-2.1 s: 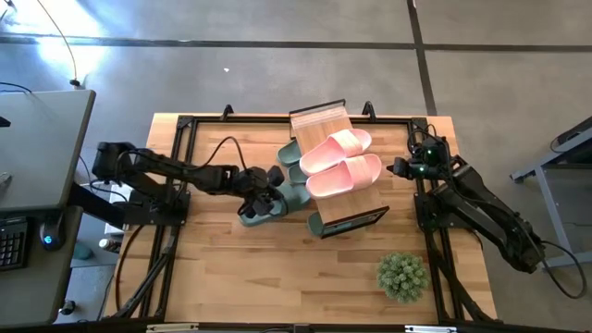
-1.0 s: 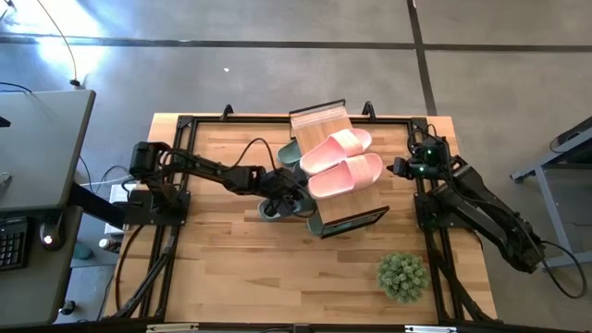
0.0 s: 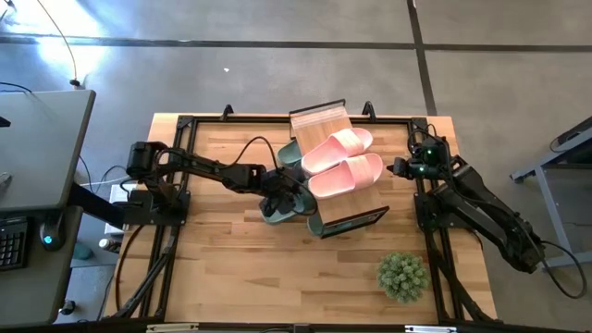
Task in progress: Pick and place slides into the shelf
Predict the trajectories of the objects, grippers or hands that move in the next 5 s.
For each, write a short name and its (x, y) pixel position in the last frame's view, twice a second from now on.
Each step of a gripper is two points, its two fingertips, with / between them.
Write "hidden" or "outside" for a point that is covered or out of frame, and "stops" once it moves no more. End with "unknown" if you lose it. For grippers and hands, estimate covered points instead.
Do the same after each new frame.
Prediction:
green slide: (292, 202) (292, 202) (292, 202) (293, 201) (293, 201) (298, 199) (307, 196) (316, 193) (325, 192) (330, 191) (333, 190)
robot's left gripper: (301, 194)/(295, 200) (285, 187)/(280, 196) (248, 224)/(247, 226) (254, 225)/(254, 226) (259, 220)/(259, 220) (266, 218)/(266, 219) (276, 205)/(276, 205) (282, 203)/(282, 203) (295, 206)/(295, 207) (299, 202)/(299, 202) (303, 205)/(303, 205)
robot's right gripper: (387, 168)/(387, 168) (387, 168)/(387, 168) (387, 171)/(387, 171) (388, 174)/(388, 174) (388, 175)/(388, 175) (390, 186)/(390, 186) (390, 190)/(390, 190) (390, 189)/(390, 189) (387, 184)/(387, 184) (381, 183)/(381, 183) (379, 182)/(379, 182)

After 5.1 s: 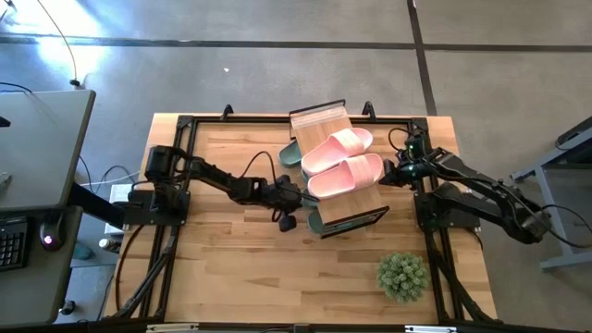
robot's left gripper: (302, 207)/(302, 207) (301, 217)/(301, 217) (305, 224)/(305, 224) (307, 221)/(307, 221) (306, 219)/(306, 219) (304, 219)/(304, 219) (297, 208)/(297, 208) (296, 191)/(296, 191) (275, 163)/(276, 163) (269, 163)/(269, 163) (275, 164)/(275, 164)
robot's right gripper: (379, 183)/(379, 183) (380, 185)/(380, 185) (383, 190)/(383, 190) (382, 189)/(382, 189) (382, 188)/(382, 188) (377, 179)/(377, 179) (378, 164)/(378, 164) (371, 156)/(371, 156) (374, 151)/(374, 151) (376, 148)/(376, 148) (376, 146)/(376, 146)

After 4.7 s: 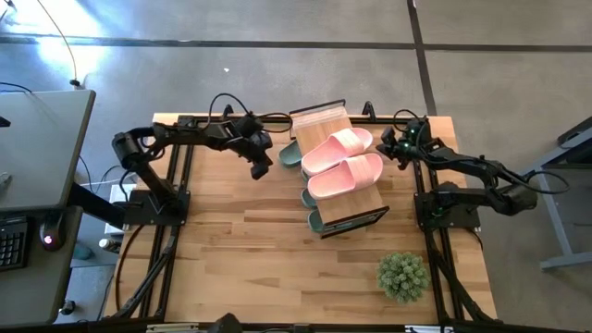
green slide: (310, 145) (311, 145) (314, 143) (316, 142) (316, 142) (318, 142) (319, 142) (320, 141) stops
robot's left gripper: (272, 165)/(272, 165) (278, 161)/(278, 161) (282, 157)/(282, 157) (284, 153)/(284, 153) (284, 151)/(284, 151) (284, 150)/(284, 150) (285, 161)/(285, 161) (289, 164)/(289, 164) (291, 155)/(291, 155) stops

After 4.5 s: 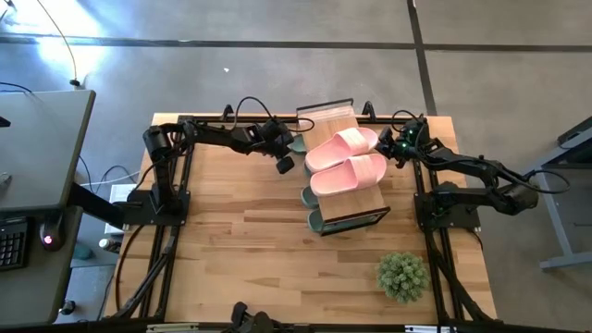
robot's left gripper: (290, 151)/(290, 151) (287, 154)/(287, 154) (289, 151)/(289, 151) (294, 157)/(294, 157) (298, 161)/(298, 161) (298, 163)/(298, 163) (288, 161)/(288, 161) (283, 169)/(283, 169) (285, 167)/(285, 167) (287, 172)/(287, 172) (282, 154)/(282, 154)
robot's right gripper: (373, 146)/(373, 146) (372, 140)/(372, 140) (383, 138)/(383, 138) (410, 134)/(410, 134) (385, 136)/(385, 136) (377, 140)/(377, 140) (378, 150)/(378, 150) (373, 152)/(373, 152) (363, 153)/(363, 153) (361, 154)/(361, 154) (366, 148)/(366, 148)

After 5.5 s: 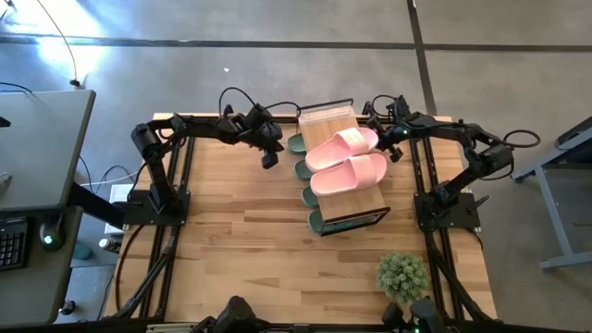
robot's left gripper: (284, 150)/(284, 150) (283, 158)/(283, 158) (283, 160)/(283, 160) (291, 159)/(291, 159) (292, 164)/(292, 164) (281, 179)/(281, 179) (291, 171)/(291, 171) (292, 164)/(292, 164) (292, 164)/(292, 164) (291, 160)/(291, 160) (291, 145)/(291, 145)
robot's right gripper: (368, 145)/(368, 145) (376, 139)/(376, 139) (394, 128)/(394, 128) (394, 136)/(394, 136) (387, 134)/(387, 134) (386, 136)/(386, 136) (384, 131)/(384, 131) (373, 129)/(373, 129) (374, 136)/(374, 136) (381, 133)/(381, 133) (390, 128)/(390, 128)

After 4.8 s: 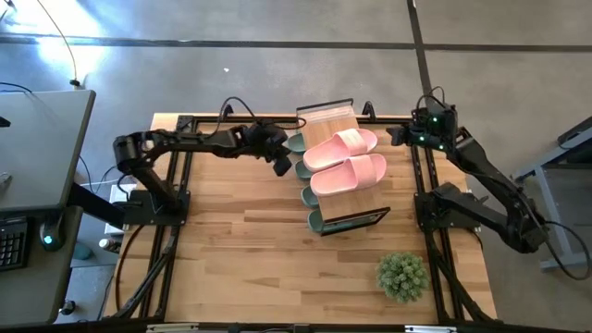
robot's left gripper: (291, 153)/(291, 153) (294, 130)/(294, 130) (286, 139)/(286, 139) (284, 137)/(284, 137) (284, 129)/(284, 129) (268, 125)/(268, 125) (244, 126)/(244, 126) (215, 133)/(215, 133) (208, 144)/(208, 144) (209, 149)/(209, 149) (213, 154)/(213, 154)
robot's right gripper: (386, 130)/(386, 130) (394, 127)/(394, 127) (429, 112)/(429, 112) (419, 82)/(419, 82) (459, 103)/(459, 103) (473, 110)/(473, 110) (467, 132)/(467, 132) (433, 138)/(433, 138) (416, 141)/(416, 141) (408, 146)/(408, 146) (403, 149)/(403, 149)

